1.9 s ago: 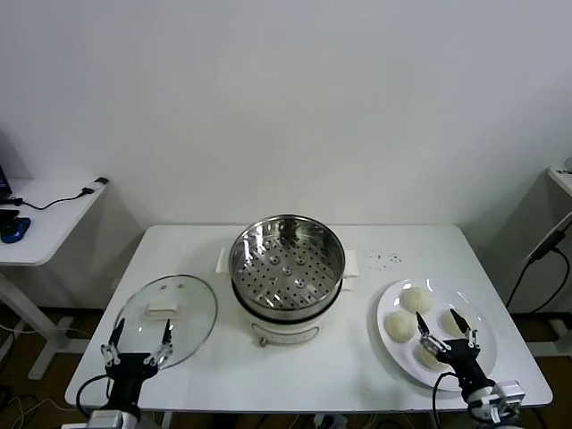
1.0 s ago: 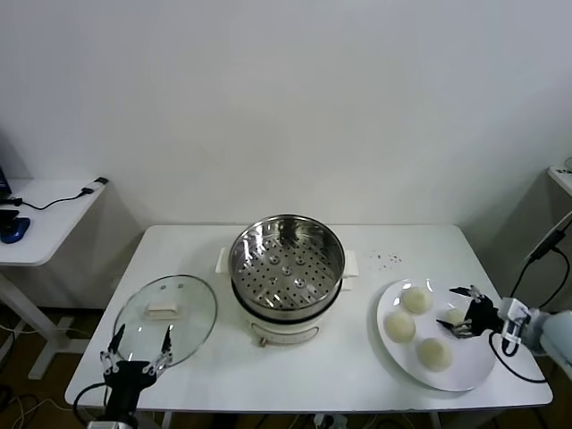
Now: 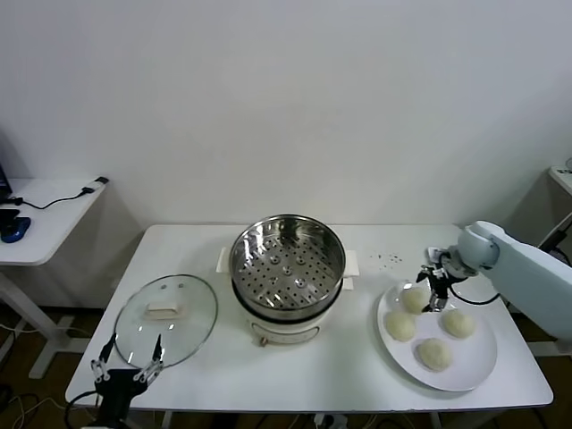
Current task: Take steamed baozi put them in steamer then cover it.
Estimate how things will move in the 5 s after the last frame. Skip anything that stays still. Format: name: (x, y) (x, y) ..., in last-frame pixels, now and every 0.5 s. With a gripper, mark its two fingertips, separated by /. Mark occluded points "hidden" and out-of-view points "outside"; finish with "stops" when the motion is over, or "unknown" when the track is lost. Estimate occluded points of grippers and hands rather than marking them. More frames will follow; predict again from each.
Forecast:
white baozi: (416, 299) (415, 299) (413, 292) (397, 265) (349, 250) (300, 235) (289, 238) (288, 246) stops
robot's left gripper: (115, 335)/(159, 335) (110, 338)/(155, 338) (109, 341)/(154, 340) (109, 344)/(154, 344) (117, 344)/(162, 345) (114, 346)/(159, 346) (113, 345)/(158, 346) (112, 346)/(157, 347) (113, 344)/(158, 345) (116, 341)/(161, 342) (113, 347)/(158, 348)
robot's right gripper: (417, 287)/(423, 317) (417, 293)/(423, 318) (418, 289)/(423, 309) (383, 228)/(397, 247) (314, 204)/(338, 211) (280, 236)/(303, 237) (277, 252)/(301, 253) (274, 245)/(306, 246) (316, 201)/(343, 223) (395, 246)/(406, 278) (405, 300)/(413, 333)

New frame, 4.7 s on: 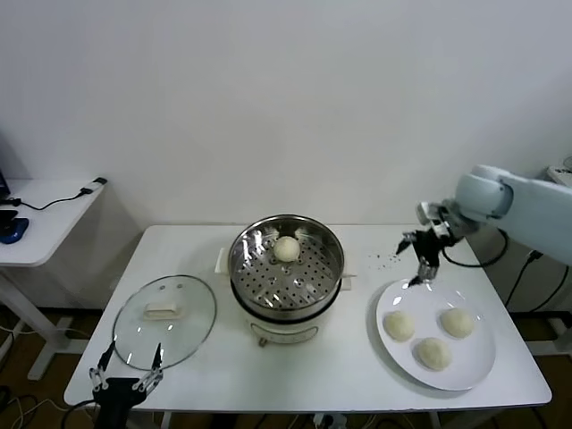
white baozi: (400, 326) (400, 326) (399, 326) (400, 317) (405, 298) (367, 225) (289, 229) (278, 243) (268, 258) (259, 269) (259, 269)
robot's left gripper: (114, 343)/(159, 344) (113, 350)/(158, 351) (111, 354)/(156, 354) (111, 354)/(156, 355) (114, 353)/(159, 354) (120, 346)/(165, 348) (115, 340)/(161, 341) (114, 340)/(159, 340) (115, 340)/(160, 340) (117, 340)/(161, 339) (117, 334)/(161, 334)
robot's right gripper: (404, 276)/(413, 308) (404, 306)/(411, 338) (401, 314)/(407, 345) (400, 318)/(404, 340) (405, 278)/(409, 299) (353, 214)/(356, 234) (283, 232)/(285, 253) (262, 260)/(264, 281) (262, 252)/(265, 282) (314, 227)/(321, 258) (391, 281)/(403, 315)

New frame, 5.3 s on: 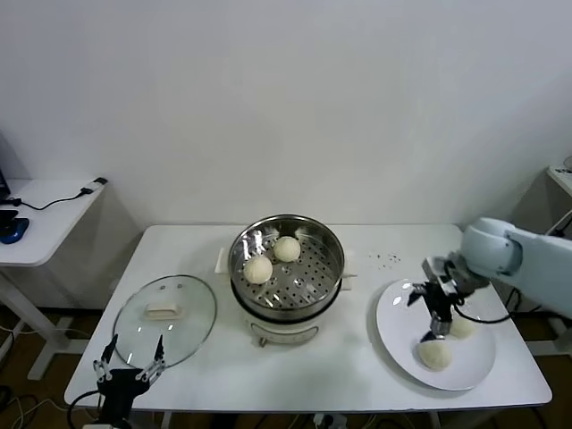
white baozi: (434, 354) (434, 354) (434, 353) (431, 347) (410, 282) (341, 231) (294, 271) (283, 293) stops
robot's left gripper: (117, 335)/(161, 335) (115, 339)/(160, 339) (116, 341)/(160, 342) (117, 343)/(161, 343) (117, 345)/(161, 345) (119, 346)/(163, 347) (115, 346)/(160, 347) (115, 350)/(159, 350) (115, 349)/(160, 350) (116, 347)/(161, 347) (118, 341)/(163, 342)
robot's right gripper: (415, 318)/(428, 354) (436, 337)/(448, 374) (432, 342)/(444, 374) (430, 340)/(440, 365) (398, 263)/(415, 282) (323, 233)/(347, 242) (282, 277)/(306, 278) (273, 297)/(300, 297) (266, 291)/(302, 292) (301, 234)/(330, 255) (399, 240)/(410, 271)

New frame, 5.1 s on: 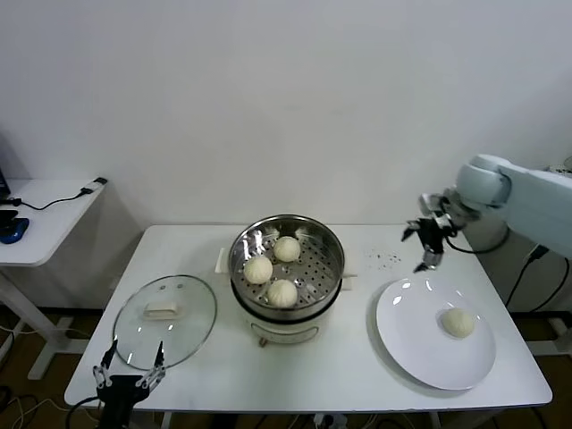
white baozi: (458, 323) (458, 323) (458, 323) (457, 321) (432, 277) (371, 228) (315, 228) (308, 257) (311, 268) stops
robot's left gripper: (117, 341)/(162, 341) (118, 344)/(163, 345) (114, 345)/(158, 345) (113, 345)/(158, 345) (116, 344)/(160, 344) (125, 340)/(169, 340) (126, 338)/(169, 339) (126, 338)/(168, 339) (126, 336)/(168, 337) (125, 331)/(168, 331) (118, 330)/(162, 330)
robot's right gripper: (414, 253)/(424, 285) (453, 300)/(461, 332) (459, 311)/(467, 342) (458, 319)/(463, 339) (440, 282)/(443, 300) (363, 208)/(365, 226) (311, 227)/(313, 245) (313, 258)/(315, 276) (313, 258)/(317, 286) (313, 235)/(316, 264) (311, 203)/(305, 234)

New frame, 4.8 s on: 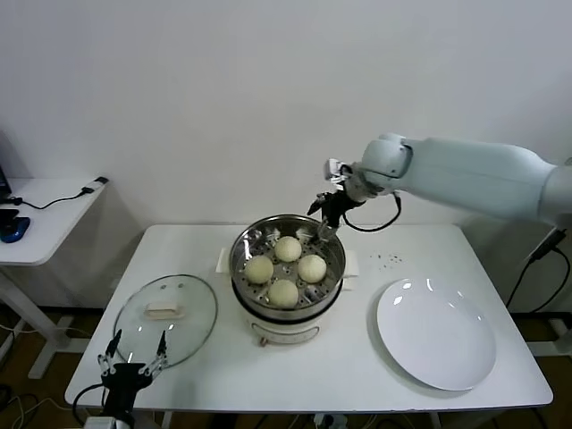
glass lid with white handle: (165, 322) (165, 322) (165, 322) (165, 322) (165, 322) (165, 322) (165, 320) (164, 318) (153, 309) (136, 284) (183, 255)
robot's left gripper: (121, 331)/(164, 331) (114, 325)/(159, 326) (107, 319)/(153, 324) (121, 304)/(148, 325) (155, 303)/(166, 326) (159, 289)/(168, 311) (157, 279)/(164, 298) (162, 284)/(164, 290) (153, 278)/(154, 280) (126, 252)/(127, 254) (172, 218)/(173, 220)
robot's right gripper: (310, 216)/(310, 247) (325, 187)/(309, 214) (361, 190)/(335, 208) (384, 227)/(356, 238) (410, 252)/(380, 258) (419, 264)/(388, 270) (422, 271)/(391, 276) (422, 271)/(391, 276) (425, 269)/(394, 274) (432, 268)/(401, 273) (431, 265)/(399, 270)

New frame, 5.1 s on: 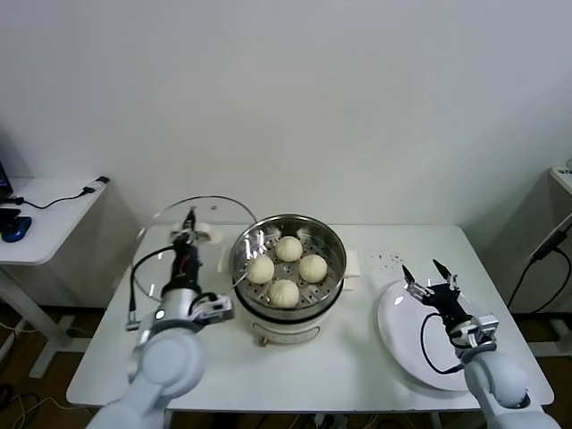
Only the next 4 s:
glass lid with white handle: (196, 249) (264, 245) (279, 254) (289, 261) stops
robot's left gripper: (187, 213)/(188, 216) (256, 207)/(257, 210) (289, 218)/(289, 220) (289, 225)/(289, 227) (291, 228)/(291, 230) (289, 229)/(289, 233) (283, 224)/(286, 244) (252, 226)/(263, 254) (171, 244)/(204, 264)
robot's right gripper: (432, 265)/(401, 270) (442, 266)/(410, 271) (451, 268)/(418, 272) stops

